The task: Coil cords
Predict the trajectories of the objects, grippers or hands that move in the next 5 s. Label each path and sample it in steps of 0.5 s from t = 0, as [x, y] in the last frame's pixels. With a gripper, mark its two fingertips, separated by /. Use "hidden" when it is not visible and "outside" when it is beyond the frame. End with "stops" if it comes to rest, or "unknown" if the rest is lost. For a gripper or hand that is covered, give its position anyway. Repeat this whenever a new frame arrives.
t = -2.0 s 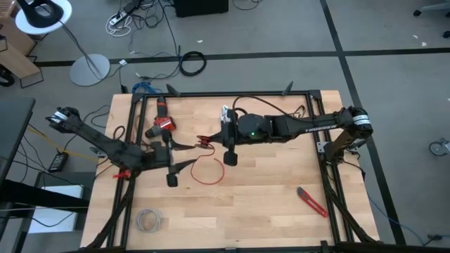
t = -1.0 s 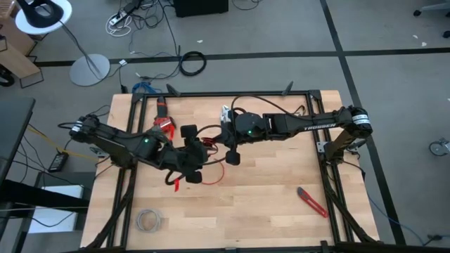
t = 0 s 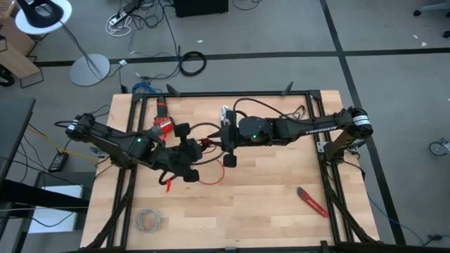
spool of red wire: [206, 143] [202, 145] [192, 147] [183, 148] [183, 152] [186, 154] [188, 154] [190, 154] stops
robot's left gripper: [206, 147]/[206, 147] [201, 151]/[201, 151] [186, 149]/[186, 149] [172, 154]/[172, 154] [173, 157]/[173, 157] [175, 160]/[175, 160] [177, 160]/[177, 160] [180, 160]/[180, 160] [183, 159]/[183, 159] [184, 156]/[183, 163] [172, 148]/[174, 167]
robot's right gripper: [208, 142]/[208, 137] [204, 150]/[204, 144] [201, 146]/[202, 140] [200, 146]/[200, 140] [200, 149]/[199, 143] [200, 151]/[199, 145] [200, 153]/[199, 146] [200, 152]/[200, 148] [200, 150]/[200, 150] stops

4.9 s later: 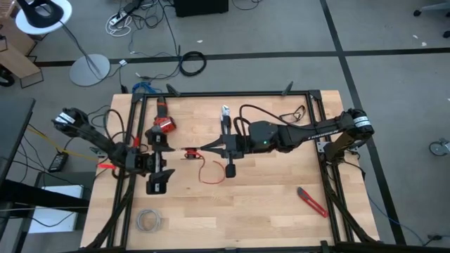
spool of red wire: [192, 154] [195, 152] [199, 151] [202, 149] [201, 149] [200, 149] [200, 151] [201, 154] [200, 156] [194, 157] [187, 159]
robot's left gripper: [174, 150]/[174, 170] [186, 142]/[192, 155] [194, 147]/[197, 159] [203, 149]/[204, 157] [204, 151]/[204, 152] [202, 151]/[202, 151] [200, 158]/[200, 158] [200, 162]/[200, 162] [194, 162]/[194, 162] [176, 162]/[176, 162] [175, 165]/[175, 165]
robot's right gripper: [201, 148]/[201, 148] [207, 144]/[207, 144] [210, 144]/[210, 144] [212, 144]/[212, 144] [211, 142]/[211, 142] [207, 142]/[207, 141] [201, 148]/[201, 144] [204, 149]/[204, 145] [204, 149]/[204, 145] [203, 151]/[204, 147] [202, 153]/[201, 149]

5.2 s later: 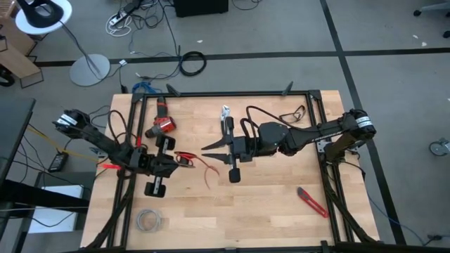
spool of red wire: [185, 160] [185, 158] [185, 157] [185, 157] [186, 157] [186, 158] [189, 154] [195, 149] stops
robot's left gripper: [176, 165]/[176, 165] [176, 165]/[176, 165] [177, 164]/[177, 164] [178, 164]/[178, 164] [179, 164]/[179, 164] [177, 161]/[176, 171] [177, 149]/[180, 164] [188, 147]/[192, 161] [195, 148]/[196, 160] [197, 150]/[198, 156] [197, 152]/[197, 153]
robot's right gripper: [202, 154]/[201, 149] [201, 154]/[201, 150] [198, 155]/[198, 148] [196, 156]/[196, 149] [196, 153]/[196, 152] [196, 153]/[196, 153] [199, 150]/[199, 150] [204, 144]/[204, 144] stops

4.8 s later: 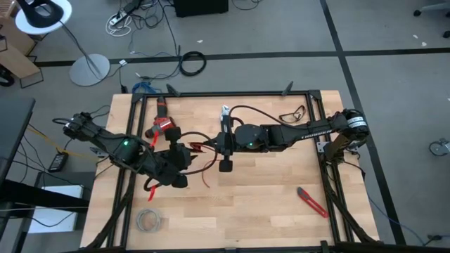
spool of red wire: [197, 148] [196, 148] [194, 153] [193, 157] [191, 157] [186, 160] [182, 161] [185, 160] [187, 159] [187, 159] [189, 157]
robot's left gripper: [197, 150]/[197, 154] [197, 151]/[197, 152] [194, 159]/[194, 159] [191, 165]/[191, 165] [188, 164]/[188, 164] [179, 170]/[179, 170] [175, 169]/[175, 169] [178, 167]/[178, 167] [180, 167]/[180, 167] [179, 163]/[179, 169] [180, 151]/[184, 166]
robot's right gripper: [205, 143]/[205, 143] [203, 142]/[203, 142] [200, 146]/[200, 142] [199, 151]/[199, 145] [199, 153]/[199, 147] [198, 150]/[198, 145] [197, 154]/[197, 149] [197, 157]/[196, 152] [197, 155]/[196, 154] [197, 154]/[197, 154] [201, 147]/[201, 147]

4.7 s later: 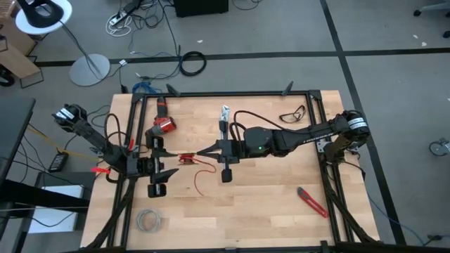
spool of red wire: [187, 159] [190, 155] [193, 151] [195, 151] [196, 153] [197, 155] [199, 156] [201, 158] [202, 160] [198, 161] [191, 163]
robot's left gripper: [177, 157]/[178, 169] [182, 152]/[187, 165] [193, 149]/[195, 160] [197, 150]/[198, 157] [196, 152]/[196, 152] [199, 156]/[199, 156] [205, 164]/[205, 164] [210, 167]/[210, 167] [203, 166]/[203, 166] [189, 166]/[189, 166] [181, 169]/[181, 169]
robot's right gripper: [198, 153]/[198, 153] [203, 144]/[203, 144] [204, 145]/[204, 145] [204, 145]/[204, 145] [203, 144]/[203, 144] [200, 146]/[200, 143] [198, 153]/[198, 144] [199, 156]/[199, 146] [200, 155]/[201, 145] stops

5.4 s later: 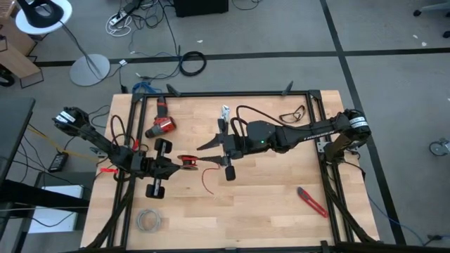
spool of red wire: [188, 162] [186, 162] [186, 161] [186, 161] [187, 160] [188, 160] [189, 159] [190, 158] [197, 152] [199, 151] [200, 149]
robot's left gripper: [179, 168]/[179, 168] [177, 168]/[177, 168] [176, 168]/[176, 168] [176, 169]/[176, 169] [177, 168]/[177, 168] [178, 166]/[178, 166] [181, 163]/[181, 163] [177, 155]/[178, 166] [187, 152]/[191, 163] [192, 151]/[196, 162] [198, 151]/[200, 160]
robot's right gripper: [198, 158]/[197, 150] [198, 159]/[197, 151] [196, 156]/[195, 149] [196, 156]/[195, 152] [196, 156]/[195, 151] [195, 154]/[195, 153] [195, 152]/[195, 152] [196, 152]/[196, 152] [202, 148]/[202, 148] [205, 145]/[205, 145] [206, 143]/[206, 143]

